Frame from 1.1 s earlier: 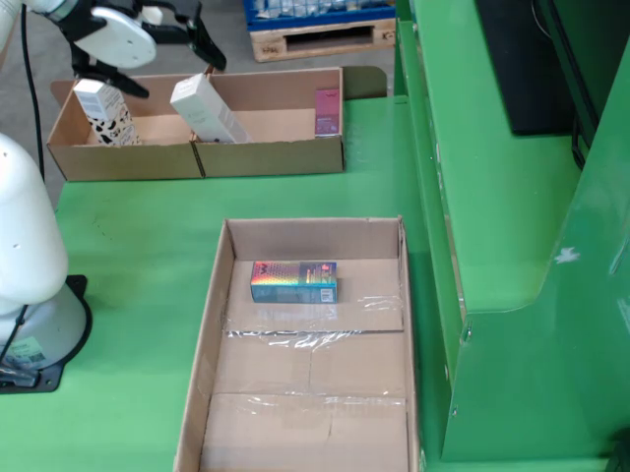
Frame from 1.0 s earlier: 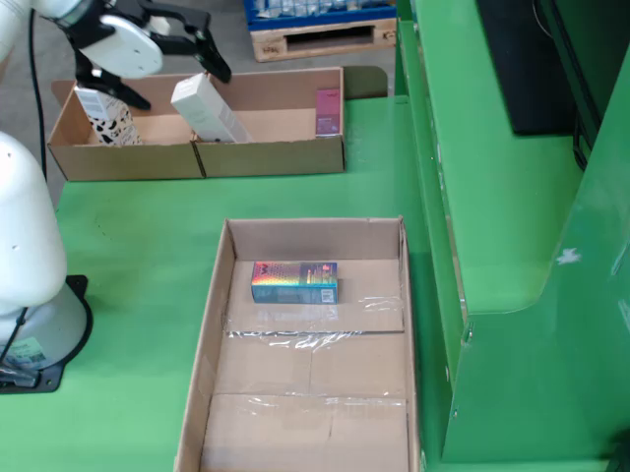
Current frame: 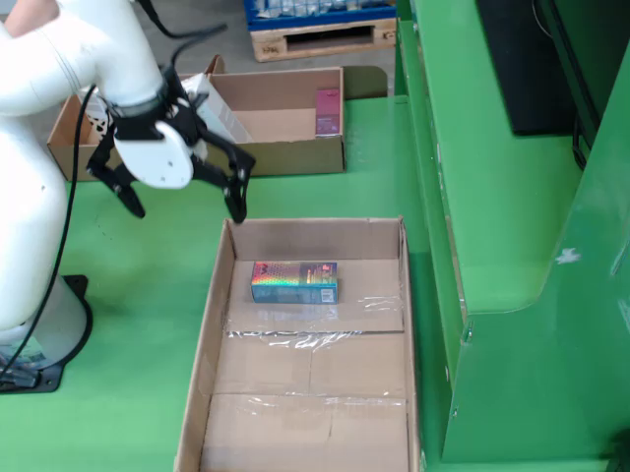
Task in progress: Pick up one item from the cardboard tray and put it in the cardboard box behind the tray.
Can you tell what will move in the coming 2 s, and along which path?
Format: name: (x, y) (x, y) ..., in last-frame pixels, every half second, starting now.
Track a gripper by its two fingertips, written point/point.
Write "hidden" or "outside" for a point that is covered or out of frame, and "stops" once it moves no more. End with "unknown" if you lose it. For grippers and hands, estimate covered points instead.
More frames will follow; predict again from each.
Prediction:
robot's right gripper: (153, 209)/(236, 219) (131, 258)/(213, 291) (113, 287)/(180, 340) (104, 310)/(144, 379) (78, 337)/(73, 422)

